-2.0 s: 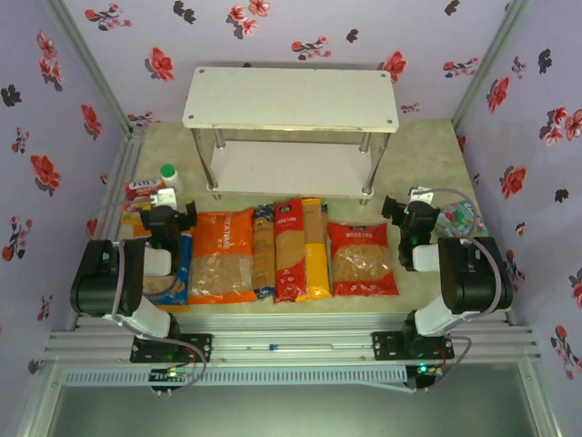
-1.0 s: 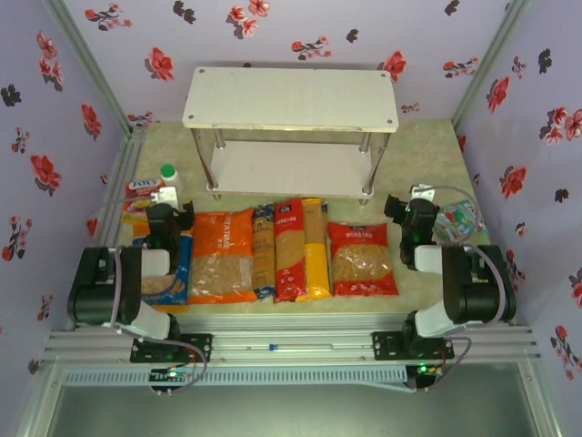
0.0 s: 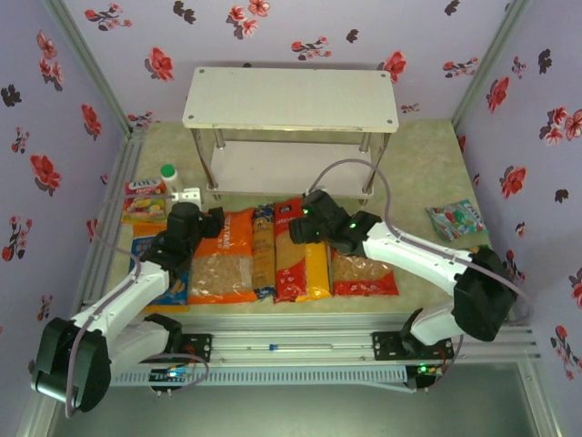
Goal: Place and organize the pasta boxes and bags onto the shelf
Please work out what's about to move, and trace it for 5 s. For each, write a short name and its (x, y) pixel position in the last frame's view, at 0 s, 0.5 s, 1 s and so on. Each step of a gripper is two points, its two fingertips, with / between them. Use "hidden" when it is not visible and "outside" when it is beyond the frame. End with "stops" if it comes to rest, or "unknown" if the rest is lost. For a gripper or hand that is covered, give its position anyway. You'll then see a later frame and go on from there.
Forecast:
red spaghetti bag: (290, 250) (290, 250) (290, 250) (288, 250) (284, 251) (286, 250) (293, 247) (316, 226) (338, 206) (347, 184) (344, 170)
robot's left gripper: (196, 210)/(217, 209) (200, 217)/(220, 215) (202, 218)/(223, 216) (202, 221)/(223, 218) (203, 222)/(224, 220) (205, 223)/(224, 221) (212, 227)/(225, 226) (215, 225)/(227, 223) (219, 222)/(233, 222) (224, 219)/(239, 220) (224, 220)/(239, 220)
robot's right gripper: (297, 227)/(322, 222) (279, 256)/(304, 251) (280, 263)/(306, 261) (276, 266)/(303, 263) (279, 266)/(297, 264) (279, 263)/(290, 262) (297, 257)/(305, 256) (316, 244)/(323, 243) (340, 218)/(347, 218) (346, 197)/(352, 197) (344, 180)/(349, 180)

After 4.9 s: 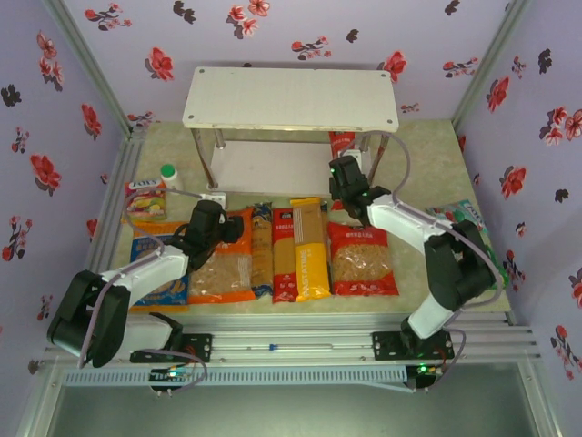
yellow spaghetti bag: (310, 249) (310, 249) (310, 249) (310, 249) (310, 249) (310, 249) (310, 249) (304, 244) (289, 231) (274, 219) (247, 190)
robot's left gripper: (224, 220)/(239, 220) (228, 221)/(247, 223) (237, 226)/(257, 230) (265, 238)/(284, 246) (291, 254)/(314, 262) (301, 254)/(329, 264) (296, 257)/(325, 266) (303, 259)/(323, 265) (308, 256)/(311, 257) (278, 244)/(281, 245) (238, 200)/(242, 200)
robot's right gripper: (344, 179)/(349, 179) (342, 173)/(347, 173) (334, 172)/(358, 172) (326, 178)/(352, 177) (336, 196)/(363, 197) (341, 197)/(371, 200) (343, 197)/(374, 200) (344, 196)/(374, 200) (343, 195)/(373, 199) (341, 197)/(371, 201) (333, 197)/(362, 200)

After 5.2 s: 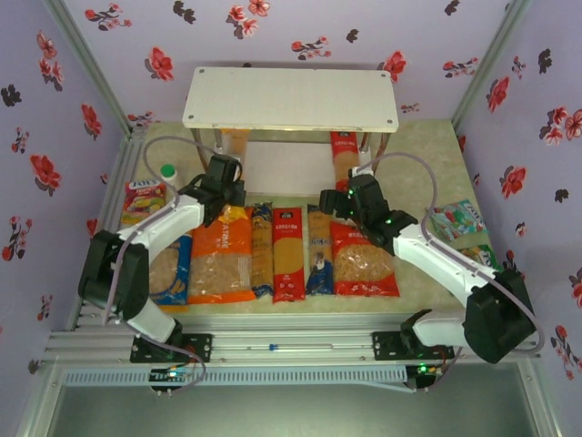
yellow spaghetti bag: (233, 174) (232, 167) (236, 157) (237, 160) stops
robot's left gripper: (233, 187)/(236, 187) (230, 177)/(234, 177) (233, 167)/(237, 168) (226, 162)/(246, 164) (223, 165)/(248, 170) (235, 206)/(260, 211) (218, 214)/(245, 217) (211, 218)/(239, 219) stops
robot's right gripper: (328, 195)/(357, 198) (318, 197)/(347, 198) (315, 198)/(344, 199) (315, 199)/(344, 200) (308, 207)/(336, 206) (289, 238)/(317, 234) (279, 259)/(306, 256) (272, 258)/(300, 256) (276, 261)/(305, 258) (275, 264)/(303, 260) (285, 262)/(300, 261)

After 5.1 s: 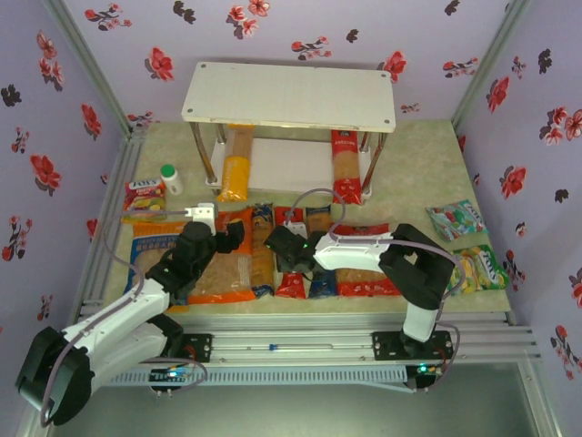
red spaghetti bag: (290, 253) (293, 251) (298, 249) (309, 203) (316, 174) (318, 167) stops
robot's left gripper: (210, 220)/(237, 220) (215, 223)/(239, 223) (215, 222)/(240, 223) (219, 219)/(243, 220) (221, 218)/(245, 219) (223, 220)/(247, 221) (224, 221)/(248, 223) (227, 224)/(252, 227) (235, 227)/(261, 232) (235, 227)/(260, 232) (240, 229)/(264, 234)
robot's right gripper: (285, 262)/(300, 261) (292, 256)/(294, 256) (299, 256)/(303, 255) (308, 205)/(312, 205) (317, 180)/(321, 180) (318, 170)/(322, 170) (320, 166)/(325, 166) (314, 166)/(333, 168) (312, 169)/(337, 171) (318, 172)/(329, 172) (319, 182)/(326, 183)

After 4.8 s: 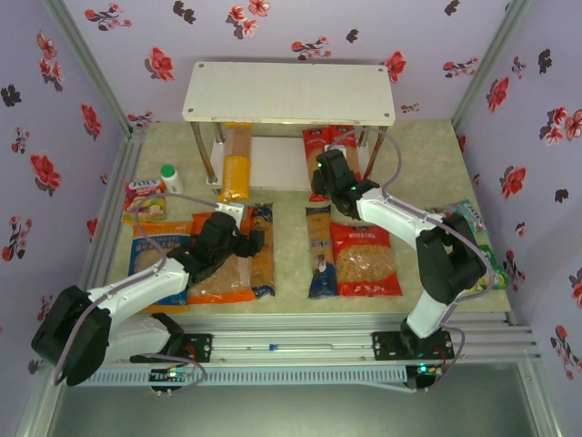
dark blue spaghetti bag: (321, 251) (321, 251) (321, 251) (321, 251) (321, 251) (318, 250) (309, 248) (304, 248) (298, 251) (284, 248) (270, 219)
robot's left gripper: (236, 227)/(260, 232) (251, 232)/(275, 239) (284, 250)/(309, 260) (305, 250)/(330, 258) (310, 251)/(335, 258) (306, 252)/(328, 259) (283, 252)/(309, 260) (289, 259)/(307, 270) (293, 263)/(298, 265) (271, 264)/(278, 267) (254, 245)/(261, 247)
robot's right gripper: (321, 177)/(328, 177) (313, 183)/(324, 183) (326, 165)/(352, 166) (337, 180)/(365, 183) (343, 180)/(372, 183) (344, 180)/(373, 183) (343, 182)/(371, 185) (342, 181)/(370, 185) stops

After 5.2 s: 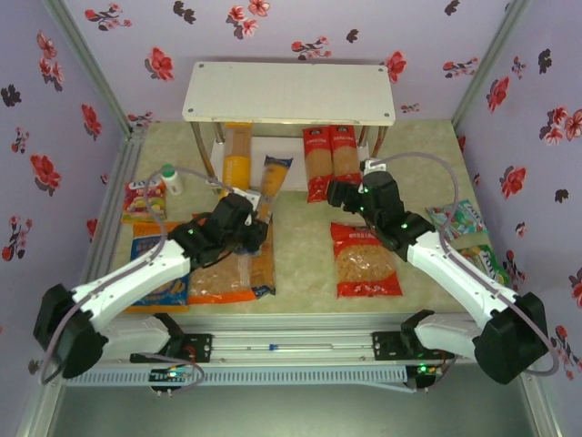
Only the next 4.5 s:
dark blue spaghetti bag: (265, 203) (281, 165) (289, 157) (292, 157) stops
robot's left gripper: (256, 224)/(263, 226) (278, 170)/(286, 171) (282, 174)/(289, 175) (285, 171)/(291, 172) (286, 171)/(296, 172) (286, 169)/(307, 170) (271, 165)/(295, 169) (236, 214)/(261, 220) (222, 215)/(249, 219) (219, 218)/(246, 222)
robot's right gripper: (335, 184)/(362, 187) (333, 184)/(360, 186) (333, 184)/(360, 186) (333, 184)/(360, 186) (333, 184)/(361, 186) (333, 185)/(361, 187) (332, 187)/(359, 189) (289, 234)/(314, 230) (264, 264)/(289, 261) (257, 260)/(278, 257)

